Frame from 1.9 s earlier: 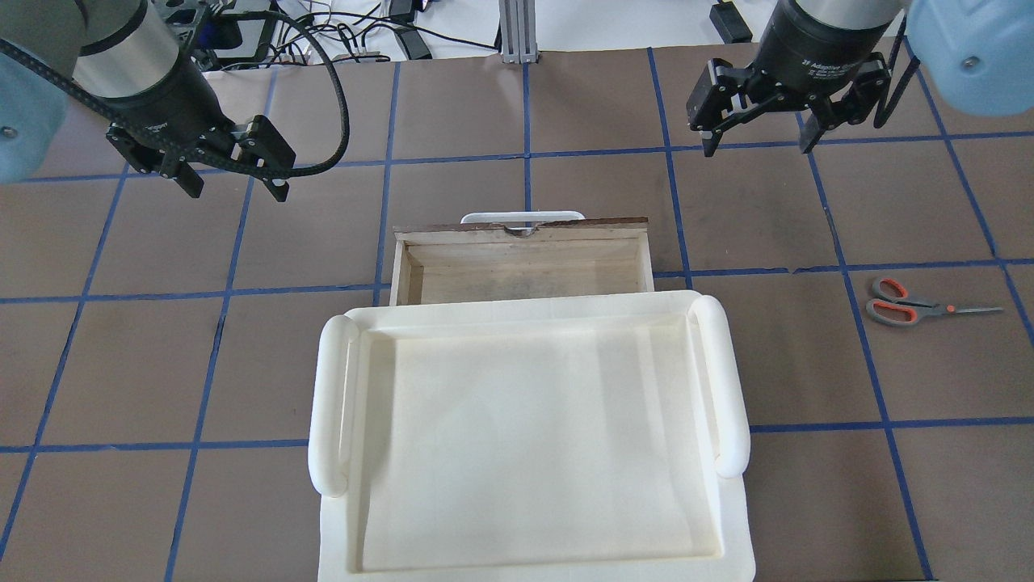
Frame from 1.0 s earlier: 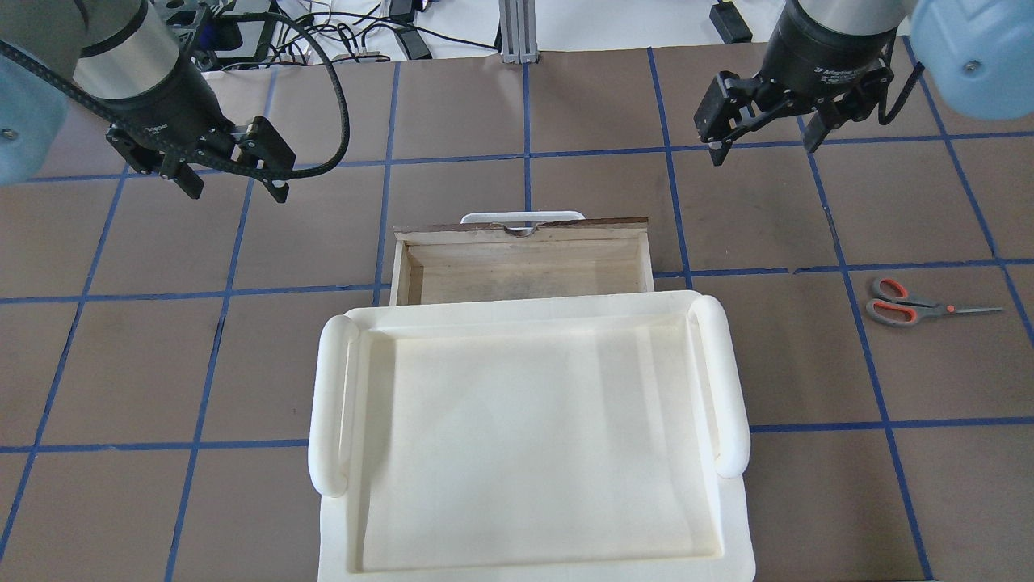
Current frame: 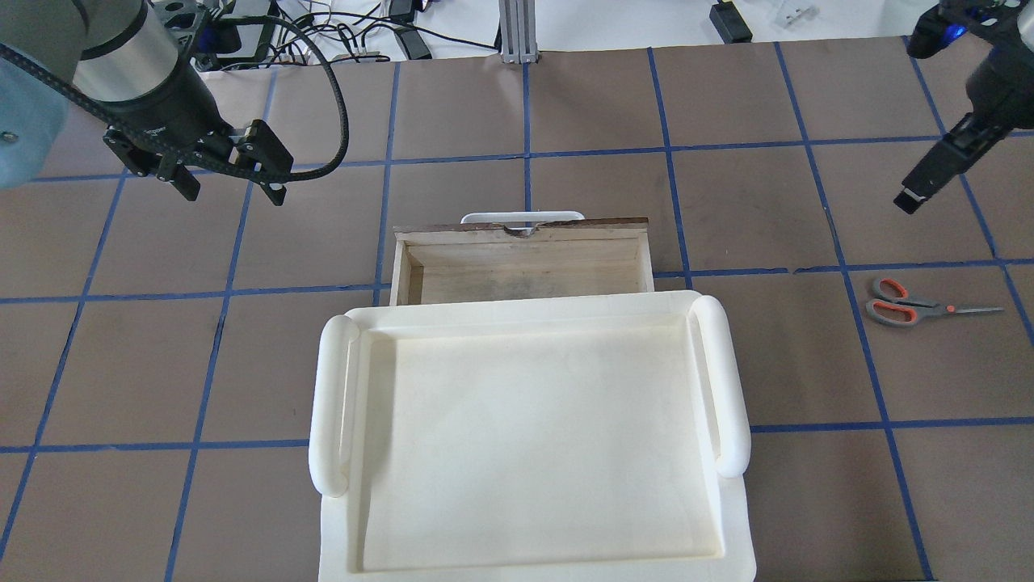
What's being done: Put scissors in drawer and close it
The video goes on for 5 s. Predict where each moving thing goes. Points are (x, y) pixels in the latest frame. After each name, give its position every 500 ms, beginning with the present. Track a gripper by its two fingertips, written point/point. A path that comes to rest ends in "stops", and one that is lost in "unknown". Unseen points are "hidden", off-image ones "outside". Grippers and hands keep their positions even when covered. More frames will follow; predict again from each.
orange and grey scissors: (927, 304) (927, 304) (927, 304) (927, 304) (927, 304) (927, 304) (927, 304) (929, 305) (932, 308) (945, 294) (977, 253)
right gripper: (905, 210)/(953, 165) (993, 271)/(1006, 211) (985, 297)/(986, 242) (967, 319)/(958, 271) (951, 335)/(938, 290) (947, 337)/(935, 291) (944, 338)/(931, 293) (943, 335)/(932, 297) (946, 324)/(939, 303) (956, 305)/(951, 287) (986, 264)/(981, 244)

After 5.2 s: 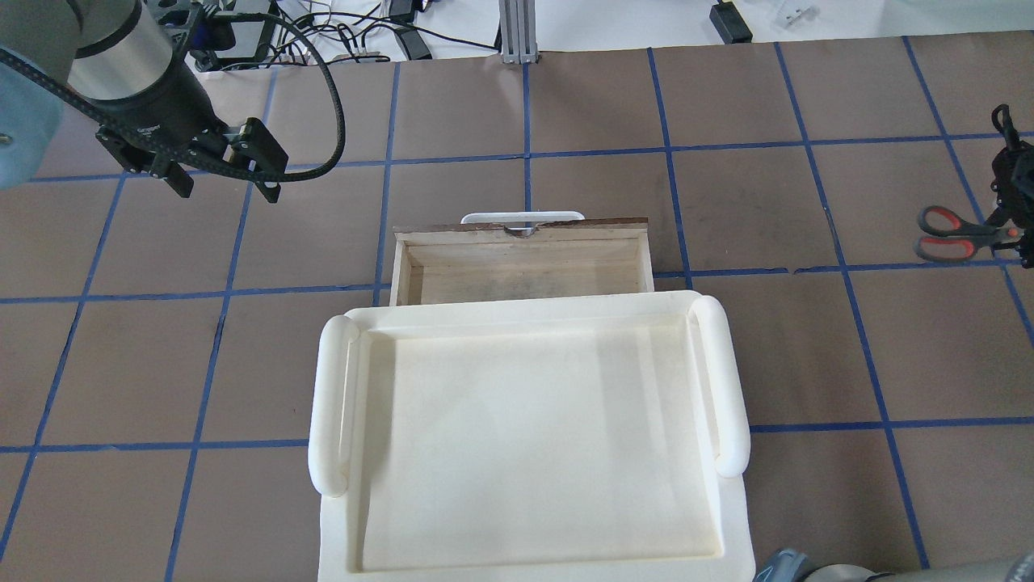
orange and grey scissors: (990, 236) (972, 185) (865, 176) (728, 181) (591, 215) (529, 239) (513, 261) (511, 274) (515, 282) stops
left gripper: (186, 196)/(273, 200) (190, 191)/(276, 195) (188, 189)/(274, 194) (184, 189)/(271, 194) (183, 183)/(269, 194) (180, 186)/(266, 194) (181, 192)/(269, 194) (181, 196)/(270, 196) (178, 194)/(268, 194) (172, 189)/(263, 189) (165, 187)/(256, 187)
right gripper: (998, 247)/(994, 226) (988, 199)/(980, 176) (890, 192)/(883, 169) (762, 200)/(756, 175) (619, 233)/(614, 207) (551, 257)/(547, 231) (532, 277)/(529, 251) (529, 290)/(526, 264) (531, 299)/(526, 264) (533, 302)/(526, 256) (563, 272)/(558, 225)

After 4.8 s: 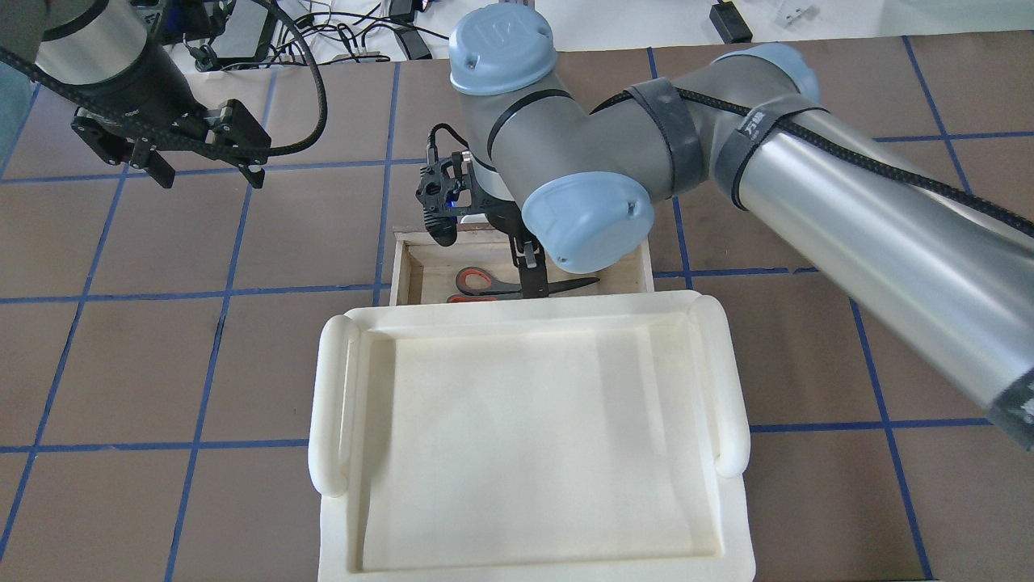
left gripper: (166, 186)/(257, 186) (163, 189)/(255, 187) (166, 182)/(257, 179) (236, 159)/(322, 153) (303, 165)/(384, 158) (369, 182)/(443, 176) (435, 200)/(503, 194) (439, 209)/(509, 200) (442, 218)/(514, 207) (440, 226)/(515, 212) (437, 228)/(513, 213)
right gripper: (535, 299)/(527, 251) (603, 236)/(600, 190) (682, 191)/(713, 148) (704, 171)/(782, 133) (707, 168)/(800, 137) (703, 172)/(797, 149) stops

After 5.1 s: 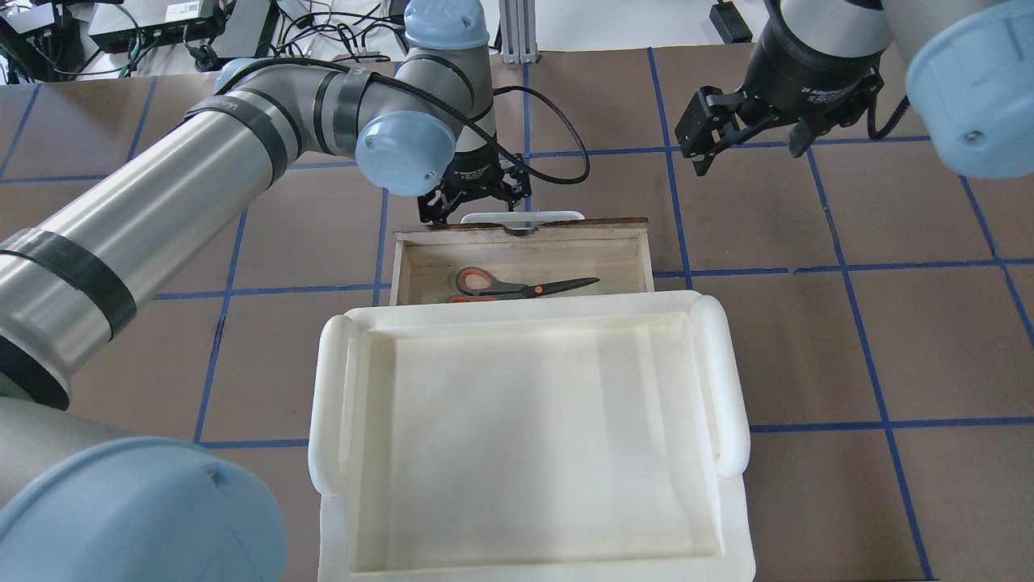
wooden drawer with white handle: (522, 275) (522, 275) (520, 283) (518, 295) (516, 309) (517, 323) (520, 337) (521, 347) (521, 358) hidden hidden
left gripper: (436, 228)/(512, 213) (436, 228)/(509, 213) (435, 236)/(505, 221) (433, 249)/(503, 233) (432, 262)/(503, 244) (433, 276)/(504, 258) (436, 290)/(505, 272) (437, 303)/(508, 287) (433, 312)/(507, 299) (428, 318)/(503, 307) (428, 324)/(506, 314)

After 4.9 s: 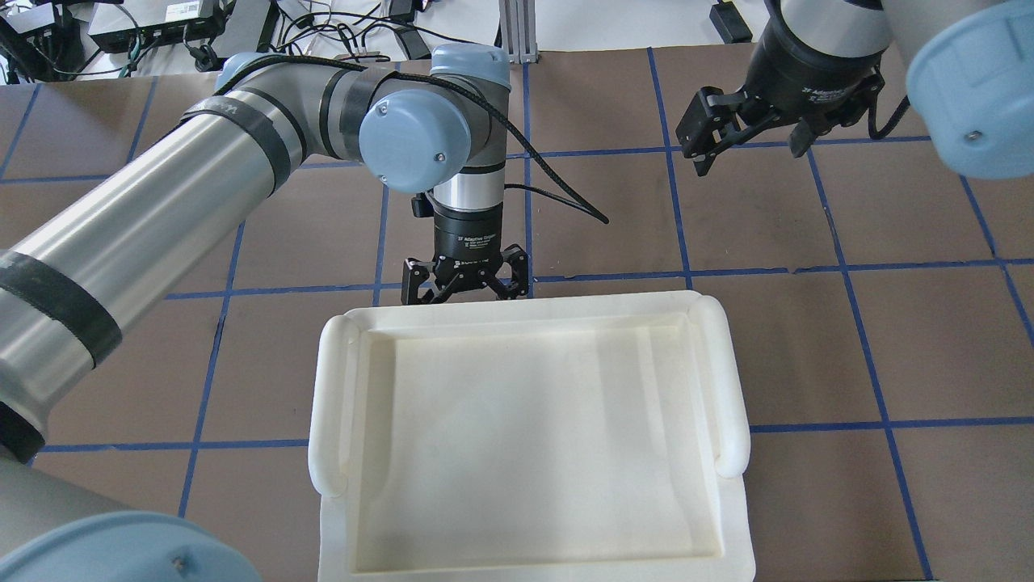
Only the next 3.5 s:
left gripper: (428, 323)/(506, 314) (426, 319)/(503, 310) (403, 282)/(478, 268) (363, 208)/(440, 201) (293, 145)/(374, 143) (229, 130)/(313, 129) (193, 140)/(280, 140) (187, 158)/(276, 158)
right gripper: (700, 175)/(796, 155) (700, 175)/(796, 155) (700, 175)/(796, 155) (700, 175)/(798, 156) (703, 176)/(802, 159) (704, 186)/(806, 174) stops

